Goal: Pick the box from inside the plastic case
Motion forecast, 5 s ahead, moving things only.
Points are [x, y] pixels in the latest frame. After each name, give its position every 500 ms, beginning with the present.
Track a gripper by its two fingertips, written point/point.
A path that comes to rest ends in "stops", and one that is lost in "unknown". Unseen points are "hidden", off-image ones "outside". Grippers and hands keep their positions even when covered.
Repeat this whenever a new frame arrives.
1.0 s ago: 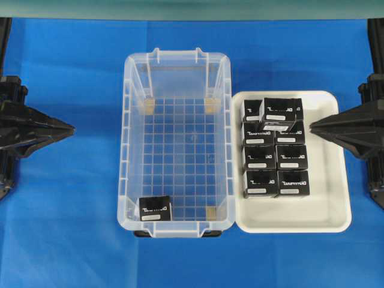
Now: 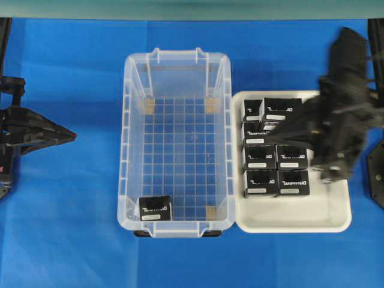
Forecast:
small black box with white label: [155, 208] [155, 208] [155, 208] [155, 208] [155, 208] [155, 208] [155, 208] [157, 189] [156, 191] [159, 181] [168, 141]
robot's left gripper: [70, 129]/[70, 129] [69, 128]/[69, 128] [68, 127]/[68, 127] [64, 127]/[64, 127] stops
robot's right gripper: [276, 139]/[276, 139] [221, 147]/[221, 147] [181, 166]/[181, 157] [160, 195]/[158, 157] [154, 222]/[152, 188] [153, 227]/[153, 194] [151, 226]/[151, 193] [154, 199]/[156, 167] [157, 211]/[156, 177] [159, 196]/[158, 172] [161, 160]/[159, 134]

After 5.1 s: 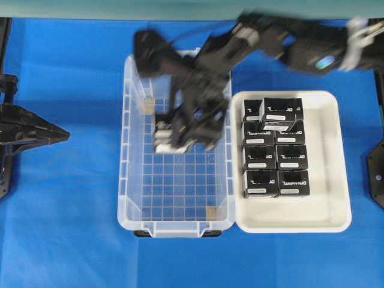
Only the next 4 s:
small black box with white label: [170, 133] [260, 130] [278, 144] [280, 149] stops
robot's left gripper: [62, 127]/[62, 127] [61, 127]/[61, 127] [61, 127]/[61, 127] [61, 126]/[61, 126] [62, 126]/[62, 126] [62, 126]/[62, 126] [61, 126]/[61, 126] [59, 124]/[59, 124] [55, 122]/[55, 122]
robot's right gripper: [170, 149]/[168, 122] [262, 144]/[256, 118] [282, 163]/[278, 138] [281, 165]/[279, 140] [278, 165]/[276, 135] [276, 152]/[273, 114] [301, 122]/[301, 75] [345, 127]/[342, 75] [350, 132]/[345, 81]

